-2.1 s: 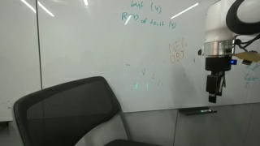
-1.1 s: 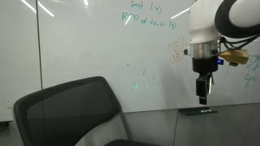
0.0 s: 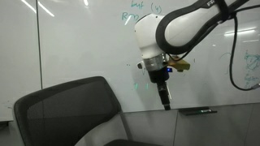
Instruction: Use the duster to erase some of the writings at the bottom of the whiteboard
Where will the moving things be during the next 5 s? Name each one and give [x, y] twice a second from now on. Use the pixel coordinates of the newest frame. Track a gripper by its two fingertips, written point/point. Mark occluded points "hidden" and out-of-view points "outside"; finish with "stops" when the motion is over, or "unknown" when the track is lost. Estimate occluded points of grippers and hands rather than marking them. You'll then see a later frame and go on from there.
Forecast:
gripper: [165, 97]/[168, 108] [156, 102]/[160, 111] [152, 105]/[156, 114] [152, 105]/[156, 113] [147, 112]/[150, 121] [142, 130]/[144, 141] [136, 144]/outside outside outside outside outside

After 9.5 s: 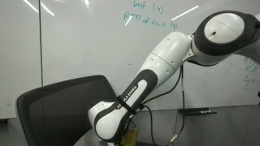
dark grey duster: hidden hidden hidden hidden hidden [133, 134] [138, 121] [138, 106] [137, 93] [135, 80] [132, 70]
gripper: outside outside outside outside outside [138, 135]/[134, 142] [142, 123]/[137, 128] [142, 109]/[136, 112] [140, 94]/[133, 95] [140, 82]/[133, 82] [134, 73]/[126, 73]

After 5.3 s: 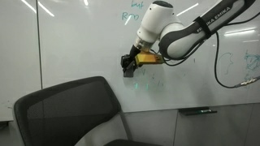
dark grey duster: [129, 67] [126, 67] [125, 70] [131, 75] [136, 79] [146, 81] [154, 79] [152, 74] [151, 69] [148, 64] [146, 61]
gripper: [132, 71]/[124, 71] [130, 70]/[122, 70] [128, 74]/[120, 74] [133, 79]/[126, 78] [139, 83]/[131, 82] [148, 86]/[141, 85] [158, 85]/[151, 84] [160, 82]/[152, 81] [155, 74]/[148, 73] [151, 69]/[143, 68] [148, 65]/[140, 64]

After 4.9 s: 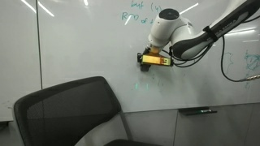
dark grey duster: [145, 61] [146, 60] [149, 66] [150, 64] [152, 60] [155, 58] [156, 63] [157, 68] [159, 71] [161, 64] [160, 63]
gripper: [149, 66]/[141, 65] [150, 65]/[142, 64] [152, 71]/[144, 70] [153, 70]/[145, 69] [157, 63]/[149, 61] [158, 64]/[150, 63] [158, 74]/[150, 73] [161, 78]/[154, 78] [163, 76]/[155, 75] [166, 70]/[158, 68] [163, 67]/[156, 66]

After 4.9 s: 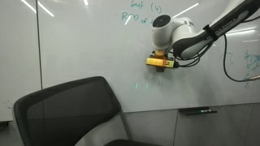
dark grey duster: [160, 62] [157, 64] [155, 67] [155, 70] [158, 70] [161, 67] [161, 65] [157, 73] [149, 87] [140, 108] [133, 129]
gripper: [165, 67]/[157, 66] [160, 67]/[152, 66] [159, 72]/[151, 71] [158, 76]/[150, 75] [161, 76]/[153, 75] [165, 72]/[158, 71] [167, 69]/[159, 68] [162, 76]/[154, 75] [153, 91]/[146, 91] [145, 111]/[137, 112] [139, 132]/[132, 136]

